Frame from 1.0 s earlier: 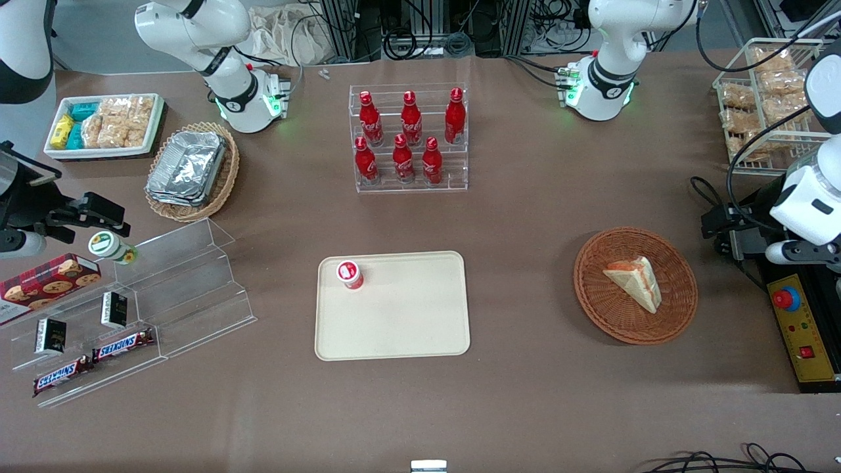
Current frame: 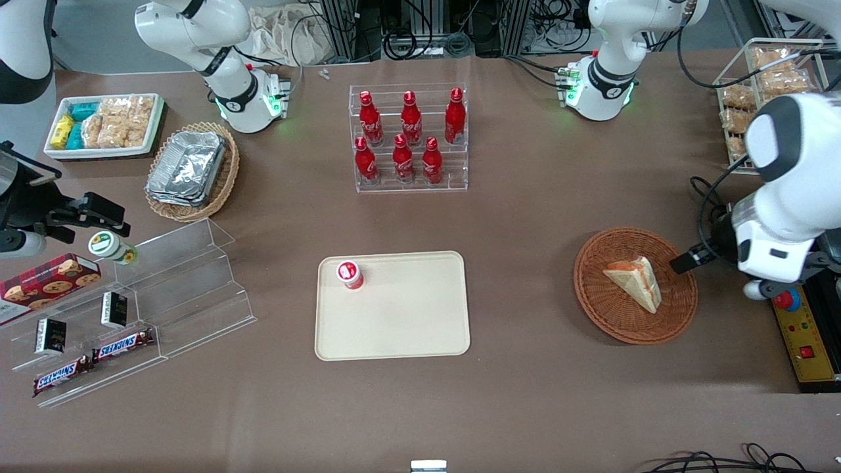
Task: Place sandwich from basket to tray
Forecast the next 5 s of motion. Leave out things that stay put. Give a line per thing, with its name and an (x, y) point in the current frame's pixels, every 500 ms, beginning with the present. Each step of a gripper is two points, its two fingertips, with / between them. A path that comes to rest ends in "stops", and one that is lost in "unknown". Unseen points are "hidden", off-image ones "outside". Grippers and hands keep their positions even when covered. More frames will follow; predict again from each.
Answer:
triangular sandwich: (636, 282) (636, 282) (636, 282) (636, 282) (636, 282) (636, 282) (640, 282) (665, 271) (645, 274) (554, 288) (497, 305)
gripper: (675, 269)/(712, 249) (649, 281)/(678, 259) (636, 284)/(663, 263) (631, 285)/(657, 264) (629, 283)/(655, 262) (627, 282)/(647, 265) (634, 277)/(641, 272) (662, 265)/(669, 261) (649, 260)/(659, 257) (550, 275)/(560, 275) (481, 292)/(490, 291)

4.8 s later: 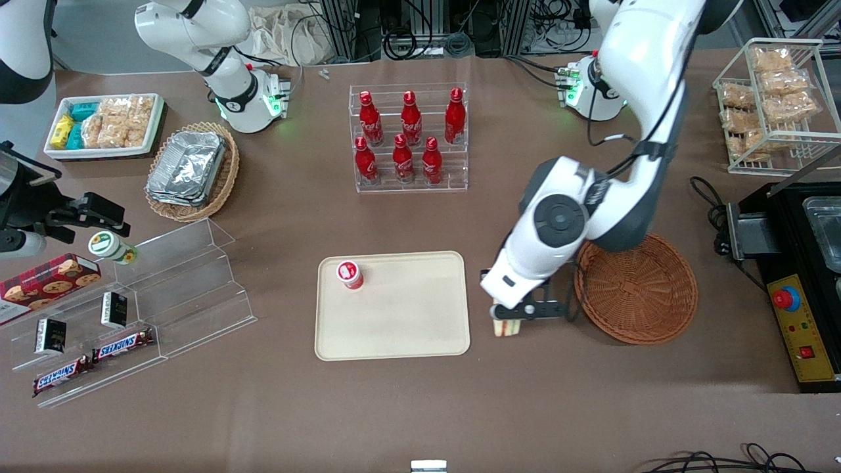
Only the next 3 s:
triangular sandwich: (507, 306) (478, 304) (456, 302) stops
gripper: (500, 289)/(509, 289) (459, 289)/(467, 288) (449, 290)/(456, 289) (444, 295)/(463, 293) (448, 304)/(485, 298) (525, 283)/(571, 276) (634, 263)/(677, 262)

